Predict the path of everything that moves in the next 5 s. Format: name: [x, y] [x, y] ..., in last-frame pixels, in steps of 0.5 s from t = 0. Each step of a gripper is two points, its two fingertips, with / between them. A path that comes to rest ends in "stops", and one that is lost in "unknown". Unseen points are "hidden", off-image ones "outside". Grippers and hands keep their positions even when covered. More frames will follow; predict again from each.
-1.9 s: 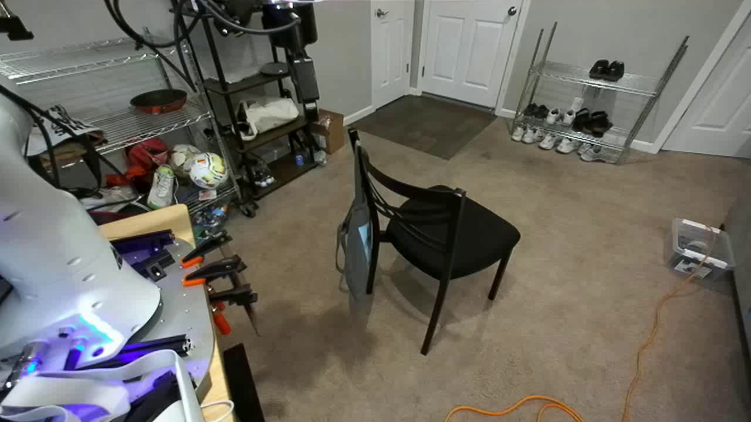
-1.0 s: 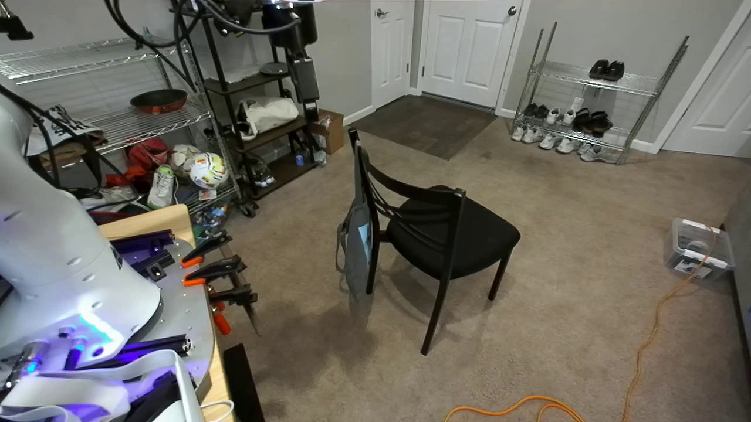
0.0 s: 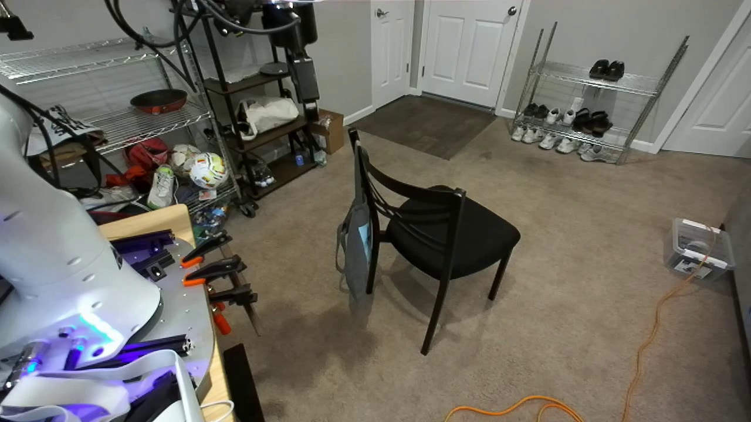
gripper: [312, 121]/[305, 104] [340, 100]/[324, 89] [333, 102]/[310, 99] [351, 130]/[324, 133] [365, 142]/[336, 148] [371, 131]/[342, 142] [369, 130]/[340, 141] [367, 122]/[341, 135] [363, 131]/[340, 144] [368, 133]/[344, 145] [368, 138]/[344, 150]

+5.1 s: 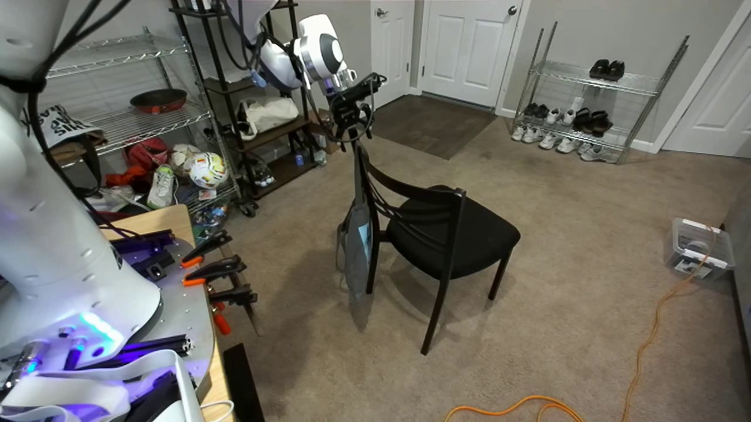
gray tote bag with blue print: [357, 237] [357, 237] [357, 237] [357, 237] [357, 237] [357, 237] [358, 236] [355, 229] [352, 220] [346, 214] [340, 207]
gripper: [369, 139]/[346, 151] [368, 140]/[346, 151] [363, 139]/[352, 144] [362, 130]/[358, 133] [364, 134]/[348, 142] [363, 140]/[344, 149] [361, 144]/[353, 147] [358, 141]/[357, 141] [358, 117]/[357, 118] [351, 106]/[350, 107] [334, 103]/[333, 104]

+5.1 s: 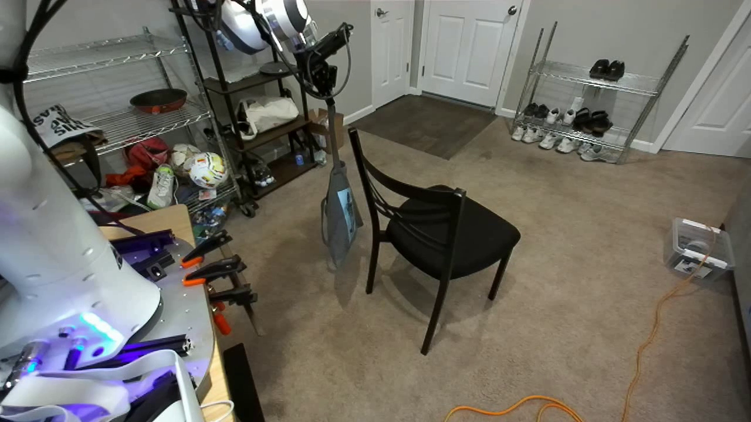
gray tote bag with blue print: [339, 206] [335, 217] [336, 222] [338, 218] [332, 222] [331, 247] [329, 272] [337, 289] [356, 296] [362, 316] [359, 306]
gripper: [332, 104]/[331, 104] [325, 107]/[324, 108] [328, 111]/[327, 111] [328, 111]/[327, 112] [326, 114]/[325, 114] [314, 139]/[314, 140] [313, 161]/[312, 162] [326, 169]/[325, 169] [350, 180]/[349, 181] [360, 187]/[358, 188] [358, 190]/[356, 190]

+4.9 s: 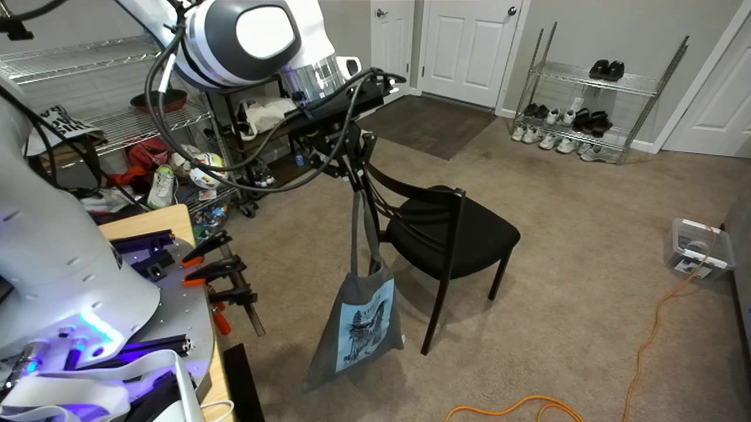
gray tote bag with blue print: [359, 309] [359, 299] [360, 318] [363, 315] [384, 338] [413, 335] [438, 318] [446, 337] [452, 330] [453, 307] [455, 288]
gripper: [359, 189]/[357, 190] [357, 190]/[356, 191] [357, 190]/[356, 191] [364, 201]/[362, 202] [386, 214]/[384, 215] [435, 210]/[432, 210] [473, 188]/[470, 189] [492, 198]/[490, 198] [492, 198]/[490, 199] [489, 183]/[486, 184] [493, 163]/[491, 164]

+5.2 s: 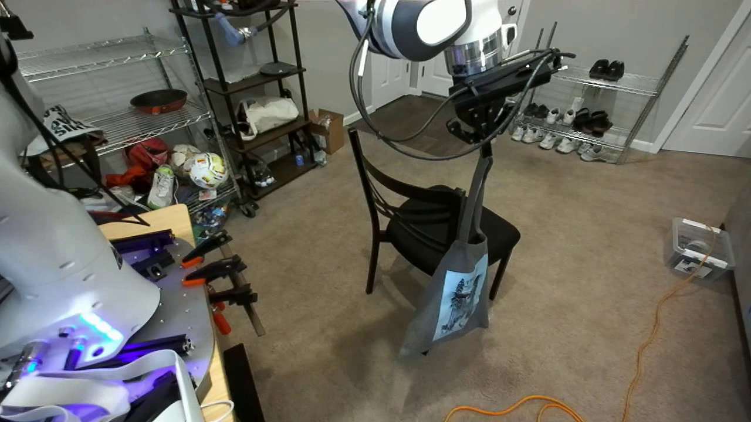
gray tote bag with blue print: [455, 280] [457, 267] [466, 261] [463, 267] [447, 275] [449, 273] [463, 263] [464, 261] [446, 262] [424, 261] [438, 264]
gripper: [487, 155]/[485, 156] [458, 130]/[457, 131] [449, 127]/[448, 128] [487, 138]/[485, 139] [484, 137]/[482, 138] [459, 138]/[457, 138] [427, 138]/[426, 139] [467, 128]/[466, 129] [475, 126]/[473, 127] [466, 130]/[464, 130] [473, 135]/[471, 135]

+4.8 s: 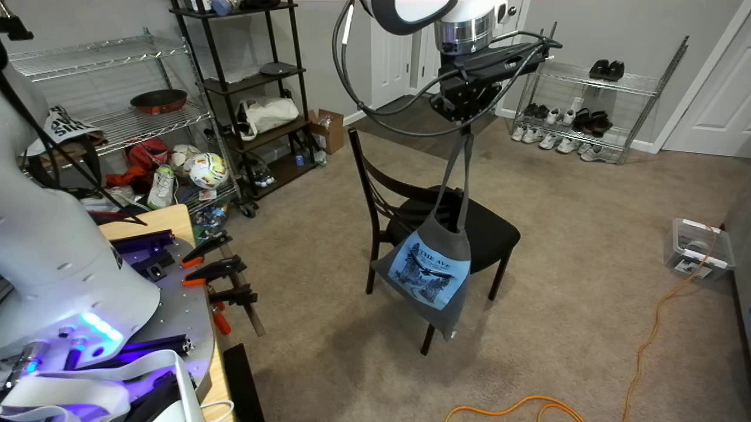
gray tote bag with blue print: [429, 260] [451, 269] [453, 272] [453, 274] [454, 272] [466, 261] [467, 252] [472, 247] [475, 243] [471, 250] [461, 266]
gripper: [466, 132]/[464, 133] [485, 137]/[484, 137] [471, 144]/[470, 144] [434, 153]/[433, 153] [425, 152]/[423, 152] [426, 133]/[425, 134] [418, 128]/[416, 128] [436, 111]/[434, 112] [446, 108]/[444, 108] [481, 108]/[479, 109] [458, 133]/[456, 133]

